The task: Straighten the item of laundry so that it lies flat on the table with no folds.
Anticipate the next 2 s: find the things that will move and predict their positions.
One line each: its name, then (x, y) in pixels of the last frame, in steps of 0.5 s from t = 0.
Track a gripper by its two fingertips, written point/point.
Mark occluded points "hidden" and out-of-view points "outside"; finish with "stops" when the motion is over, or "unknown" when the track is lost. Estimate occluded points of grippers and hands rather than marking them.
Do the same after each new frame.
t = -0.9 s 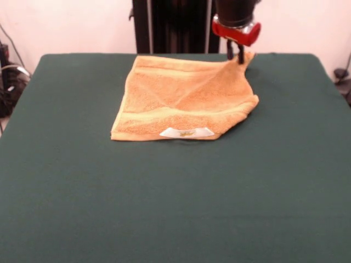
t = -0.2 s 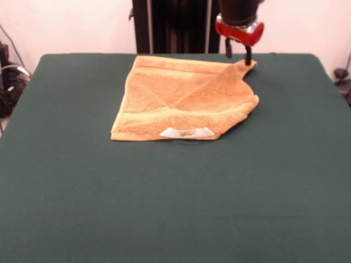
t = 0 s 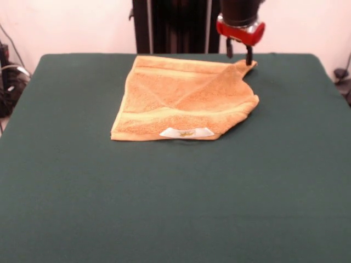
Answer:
gripper: (246, 64)/(232, 58) (248, 65)/(234, 60) (247, 73)/(231, 68) (241, 89)/(224, 84) (239, 101)/(220, 98)

